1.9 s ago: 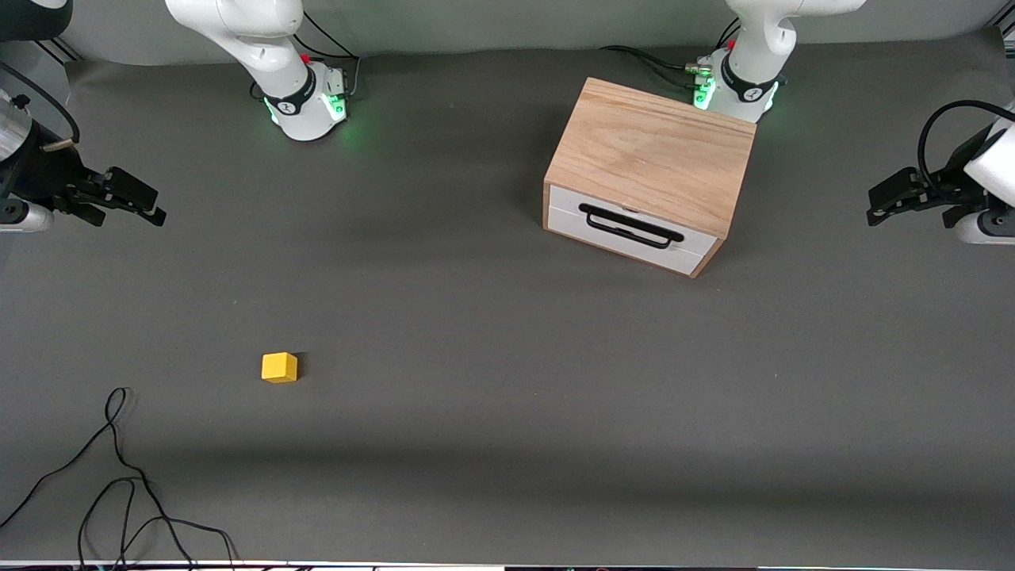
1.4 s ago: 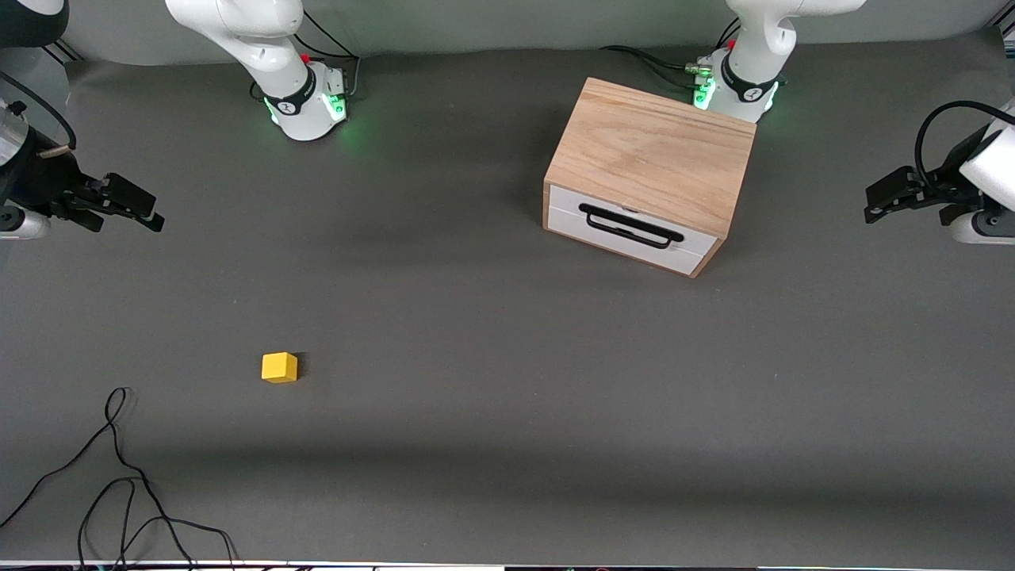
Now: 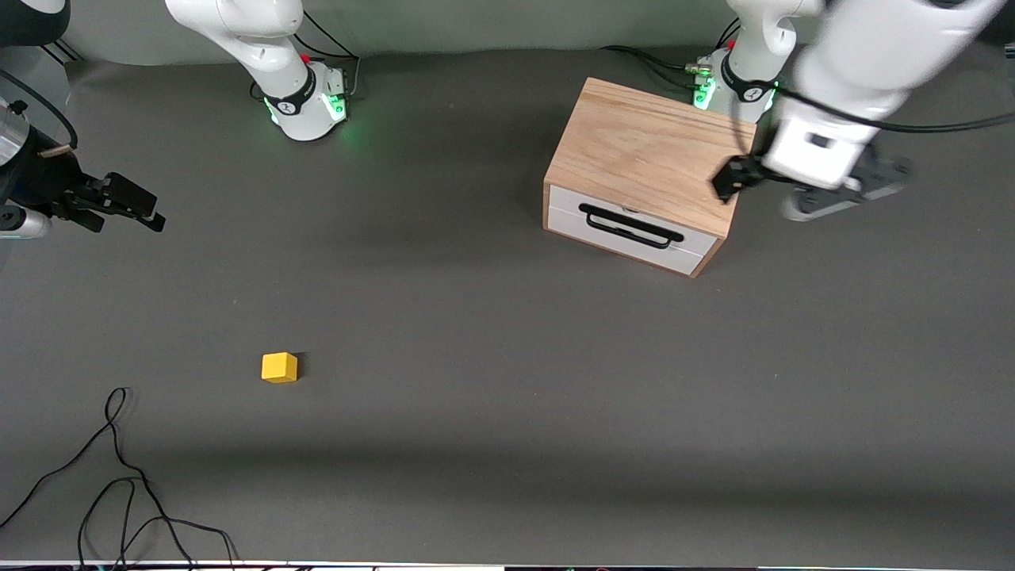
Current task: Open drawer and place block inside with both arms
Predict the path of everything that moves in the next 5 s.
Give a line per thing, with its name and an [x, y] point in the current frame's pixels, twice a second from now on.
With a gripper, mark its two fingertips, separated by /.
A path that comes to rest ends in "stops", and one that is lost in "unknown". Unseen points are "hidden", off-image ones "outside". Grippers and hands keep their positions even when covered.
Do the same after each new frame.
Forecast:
white-fronted wooden drawer: [639, 197] [639, 197] [639, 197] [639, 197] [639, 197] [639, 197] [639, 197] [637, 202] [635, 210] [631, 223] [629, 230]
robot's left gripper: [726, 200]/[787, 179] [637, 206]/[676, 163] [631, 241]/[654, 192] [621, 268]/[640, 222] [617, 268]/[635, 225] [614, 269]/[631, 228] [613, 273]/[630, 232] [614, 280]/[630, 238] [607, 302]/[622, 259] [603, 319]/[617, 276] [601, 325]/[616, 282]
robot's right gripper: [104, 227]/[160, 226] [104, 228]/[160, 228] [106, 229]/[161, 229] [107, 226]/[162, 226] [114, 227]/[169, 226] [123, 233]/[177, 233] [127, 238]/[180, 237] [128, 244]/[181, 244] [128, 245]/[180, 245] [134, 262]/[186, 262] [185, 330]/[231, 331]

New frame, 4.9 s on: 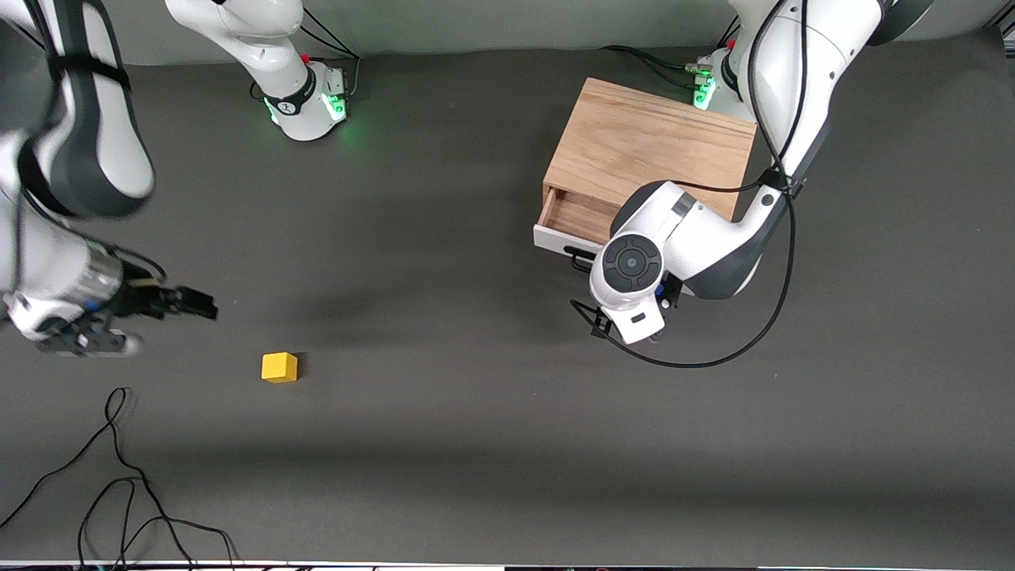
yellow block: [279, 368] [279, 368] [279, 368] [279, 368] [279, 368] [278, 369] [279, 357] [289, 322] [373, 267] [447, 254] [515, 250]
white-fronted wooden drawer: [630, 227] [625, 238] [621, 250] [618, 260] stops
robot's left gripper: [602, 322]/[617, 279] [598, 336]/[612, 292] [595, 346]/[609, 302] [591, 363]/[604, 319] [602, 395]/[612, 346] [737, 368]/[755, 314] [861, 302]/[904, 261] [882, 254]/[942, 235] [877, 245]/[944, 240] [876, 233]/[946, 234] [863, 231]/[934, 234]
robot's right gripper: [167, 315]/[215, 315] [220, 353]/[263, 352] [246, 365]/[286, 364] [261, 370]/[299, 369] [263, 368]/[302, 367] [271, 369]/[298, 368] [262, 366]/[286, 365] [268, 325]/[299, 327] [358, 264]/[390, 272] [492, 236]/[523, 243] [568, 249]/[596, 256]

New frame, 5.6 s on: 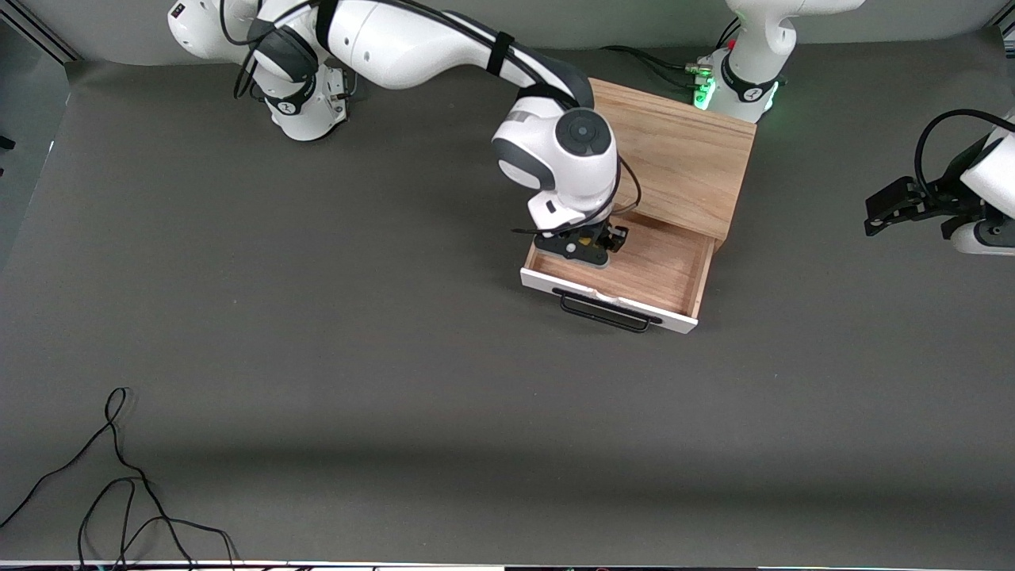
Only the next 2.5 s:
robot's right gripper: [575, 246]/[600, 252] [574, 250]/[599, 257] [575, 243]/[619, 254] [523, 265]/[575, 276] [360, 293]/[414, 308] [199, 263]/[252, 274]

